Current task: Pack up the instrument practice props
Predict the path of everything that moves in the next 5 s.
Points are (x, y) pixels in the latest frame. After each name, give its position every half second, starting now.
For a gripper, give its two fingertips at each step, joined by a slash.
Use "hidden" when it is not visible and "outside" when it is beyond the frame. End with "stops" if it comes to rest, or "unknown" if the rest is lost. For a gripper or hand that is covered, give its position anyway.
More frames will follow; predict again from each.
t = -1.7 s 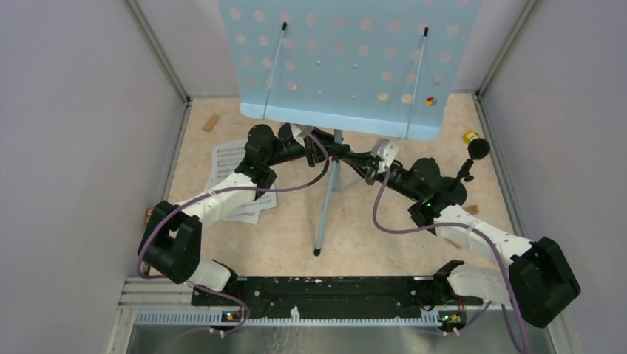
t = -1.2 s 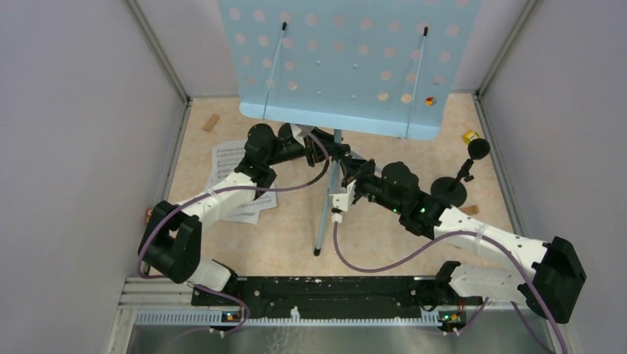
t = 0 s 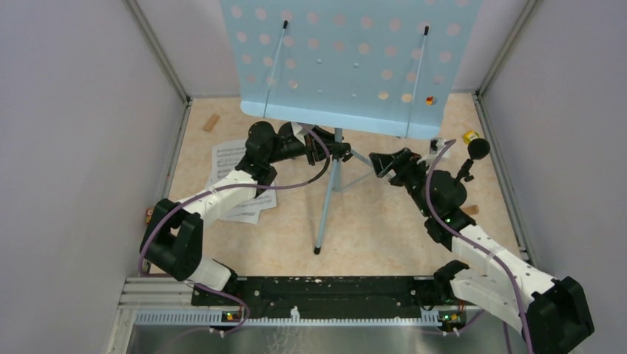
light blue perforated music stand: (347, 73) (347, 73) (347, 73) (347, 73) (347, 73) (347, 73) (346, 73) (354, 75) (360, 76) stops
robot's right gripper: (372, 153)/(389, 158) (367, 146)/(381, 150) (349, 154)/(360, 160) (367, 160)/(379, 166) (352, 155)/(353, 162) (348, 156)/(348, 160) (344, 155)/(345, 155) (350, 158)/(350, 157) (350, 162)/(351, 161) (356, 173)/(367, 148) (373, 176)/(402, 171)

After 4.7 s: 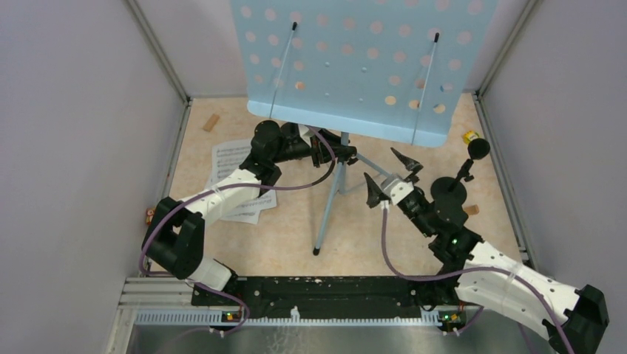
robot's right gripper: (365, 171)/(390, 148) (367, 172)/(395, 172) (366, 161)/(379, 173) (359, 152)/(359, 161) (358, 150)/(357, 156) (365, 155)/(367, 161) (353, 155)/(354, 161) (353, 155)/(353, 155) (347, 153)/(347, 152) (358, 151)/(360, 151) (361, 158)/(368, 165)

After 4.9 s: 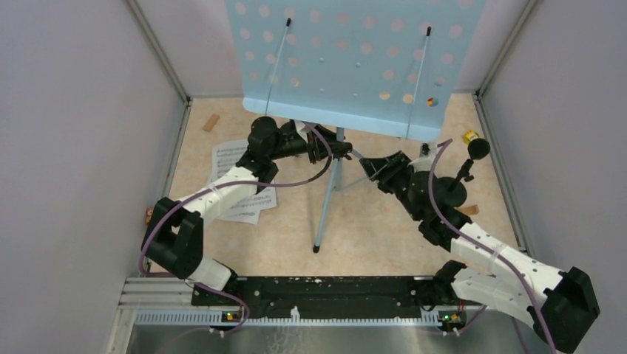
robot's right gripper: (362, 159)/(371, 165) (351, 150)/(349, 163) (348, 156)/(348, 157) (344, 155)/(345, 155) (344, 155)/(344, 154) (353, 159)/(354, 152) (373, 170)/(387, 164) (362, 148)/(365, 154) (355, 148)/(355, 155) (350, 152)/(350, 159) (348, 152)/(348, 153)

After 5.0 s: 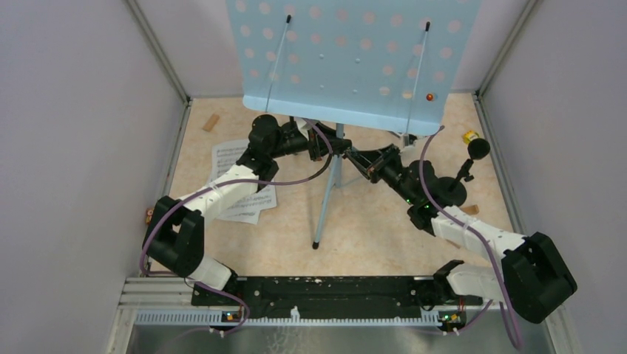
robot's left gripper: (345, 138)/(347, 142) (343, 136)/(345, 140) (347, 139)/(348, 143) (348, 139)/(349, 143) (348, 139)/(349, 143) (348, 139)/(349, 143) (347, 139)/(349, 143) (346, 138)/(348, 142) (346, 138)/(348, 142) (325, 126)/(337, 149) (313, 152)/(328, 174)
robot's right gripper: (348, 152)/(348, 153) (343, 154)/(344, 153) (346, 167)/(350, 158) (372, 175)/(390, 166) (367, 153)/(372, 158) (354, 152)/(354, 158) (351, 156)/(351, 156) (348, 158)/(348, 157) (345, 173)/(349, 165) (364, 187)/(376, 174) (373, 170)/(386, 159)

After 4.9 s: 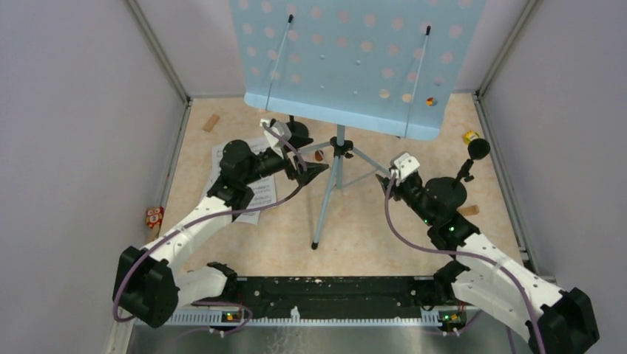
light blue perforated music stand: (353, 71) (353, 71) (353, 70) (368, 84) (381, 97) (383, 97) (380, 98) (380, 98) (378, 96) (384, 93) (397, 91)
robot's left gripper: (314, 141)/(328, 164) (325, 176)/(341, 196) (335, 189)/(339, 194) (344, 192)/(345, 194) (353, 191)/(355, 194) (355, 190)/(357, 193) (349, 193)/(356, 203) (348, 194)/(356, 206) (333, 200)/(346, 214) (330, 189)/(349, 208) (341, 179)/(359, 201)
robot's right gripper: (376, 174)/(389, 164) (366, 160)/(375, 148) (359, 156)/(361, 153) (361, 169)/(364, 166) (357, 178)/(368, 167) (361, 182)/(382, 163) (349, 173)/(369, 157) (341, 165)/(363, 149) (340, 161)/(349, 155) (339, 164)/(349, 156) (339, 167)/(349, 160)

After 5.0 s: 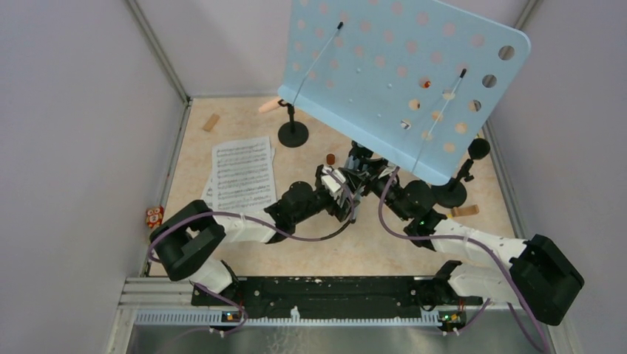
light blue perforated music stand: (398, 91) (402, 90) (406, 88) (408, 85) (391, 70) (403, 95) (407, 125) (405, 137) stops
robot's left gripper: (342, 179)/(359, 201) (353, 183)/(363, 196) (353, 178)/(369, 198) (355, 190)/(365, 201) (337, 195)/(350, 203) (342, 198)/(354, 206) (347, 202)/(358, 209) (341, 204)/(351, 211) (329, 193)/(344, 201) (325, 174)/(348, 185) (390, 164)/(408, 185)
robot's right gripper: (339, 167)/(349, 160) (342, 168)/(352, 161) (342, 169)/(352, 164) (341, 170)/(351, 166) (335, 161)/(346, 161) (353, 166)/(364, 170) (361, 173)/(371, 179) (365, 183)/(381, 191) (373, 185)/(390, 192) (378, 173)/(400, 172) (426, 138)/(453, 130)

